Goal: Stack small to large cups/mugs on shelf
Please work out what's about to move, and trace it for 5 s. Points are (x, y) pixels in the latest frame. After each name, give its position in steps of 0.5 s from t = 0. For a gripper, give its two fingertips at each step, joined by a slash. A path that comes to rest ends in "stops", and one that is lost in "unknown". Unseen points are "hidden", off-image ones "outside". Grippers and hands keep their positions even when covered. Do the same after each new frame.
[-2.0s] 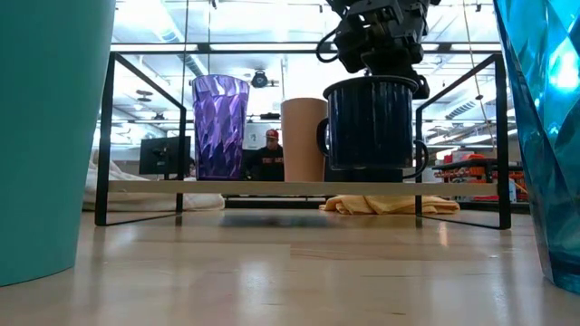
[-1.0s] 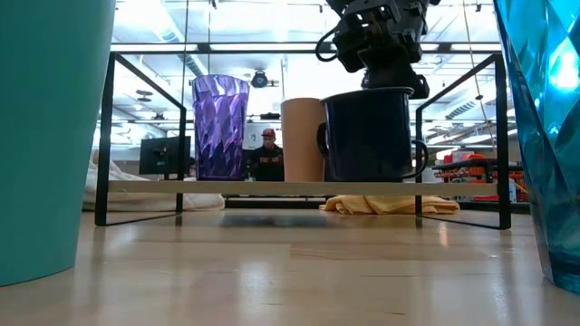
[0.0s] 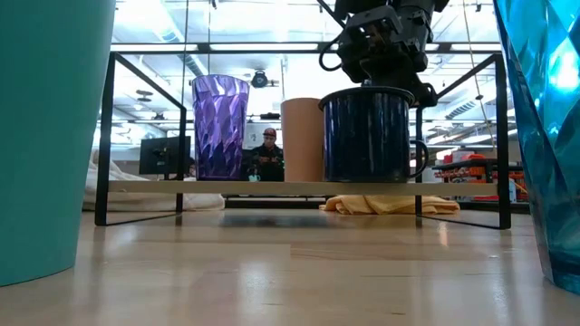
right gripper: (390, 120)/(396, 121) (388, 119)/(394, 120) (386, 118)/(393, 119) (381, 117)/(390, 118) (373, 114)/(387, 116) (364, 108)/(383, 112) (349, 91)/(373, 103) (340, 81)/(366, 97) (355, 95)/(373, 101) (362, 97)/(378, 102) (369, 99)/(384, 104)

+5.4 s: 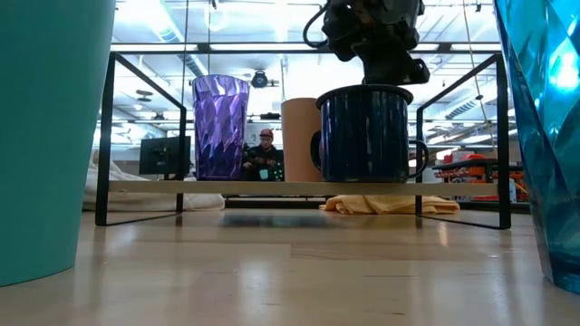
dark blue enamel mug: (362, 134) (369, 135) (375, 136) (380, 137) stops
right gripper: (375, 101)/(388, 106) (380, 107)/(390, 109) (384, 110)/(393, 112) (389, 110)/(396, 112) (390, 110)/(398, 112) (382, 108)/(396, 112) (369, 71)/(390, 74) (359, 18)/(382, 17) outside outside outside

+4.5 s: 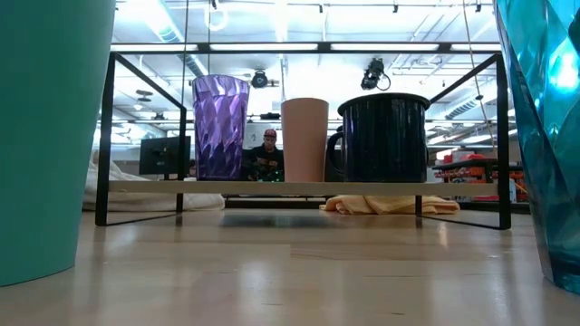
left gripper: outside outside outside outside outside outside outside outside outside (72, 14)/(124, 46) (80, 38)/(131, 71)

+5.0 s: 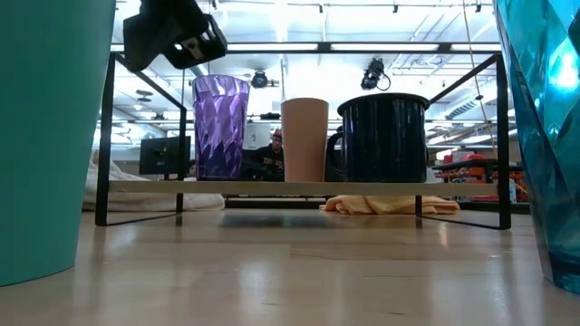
tall green plastic cup: (43, 132) (43, 132) (54, 132) (59, 96) (242, 38) (264, 49) (260, 66) (256, 83) (279, 63) (280, 73) (286, 83)
left gripper: (80, 38)/(131, 71) (80, 47)/(130, 78) (105, 81)/(121, 91) (125, 72)/(135, 77) (239, 16)/(245, 22) (257, 22)/(263, 25) (256, 44)/(261, 48) (255, 67)/(259, 71) (276, 47)/(280, 51) (278, 58)/(282, 62) (284, 67)/(289, 71)

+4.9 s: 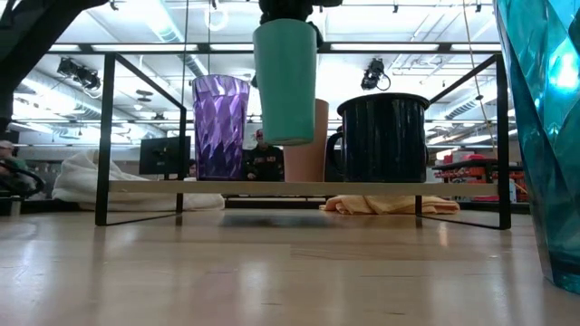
tall green plastic cup: (285, 81) (286, 90) (288, 99) (295, 102) (292, 107) (291, 111) (290, 115) (289, 120) stops
left gripper: (284, 65)/(288, 69) (285, 75)/(290, 78) (288, 83)/(292, 87) (294, 86)/(298, 90) (291, 91)/(296, 94) (290, 95)/(295, 98) (290, 99)/(295, 102) (289, 103)/(295, 106) (287, 100)/(296, 103) (283, 86)/(298, 90) (289, 59)/(289, 58)

